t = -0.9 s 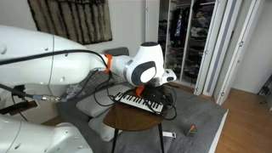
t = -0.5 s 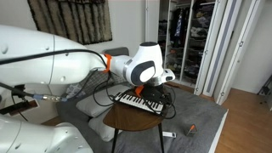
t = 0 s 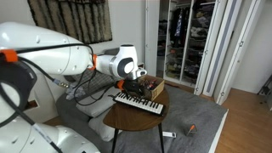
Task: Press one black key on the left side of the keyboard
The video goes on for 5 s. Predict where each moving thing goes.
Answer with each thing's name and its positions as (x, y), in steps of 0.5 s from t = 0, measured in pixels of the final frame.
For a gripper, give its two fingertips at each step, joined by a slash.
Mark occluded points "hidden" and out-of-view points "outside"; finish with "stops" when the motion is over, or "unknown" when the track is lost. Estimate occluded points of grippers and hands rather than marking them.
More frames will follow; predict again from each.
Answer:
gripper: (142, 100)/(129, 98) (126, 98)/(115, 98) (125, 98)/(114, 98) (124, 95)/(117, 95) (122, 95)/(120, 95) (121, 95)/(121, 95) (121, 96)/(121, 96) (121, 96)/(121, 96) (121, 96)/(121, 96) (122, 95)/(122, 95) (124, 92)/(120, 91)

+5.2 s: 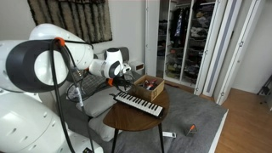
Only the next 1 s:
gripper: (125, 90)/(119, 89) (125, 85)/(114, 84) (124, 84)/(112, 82)

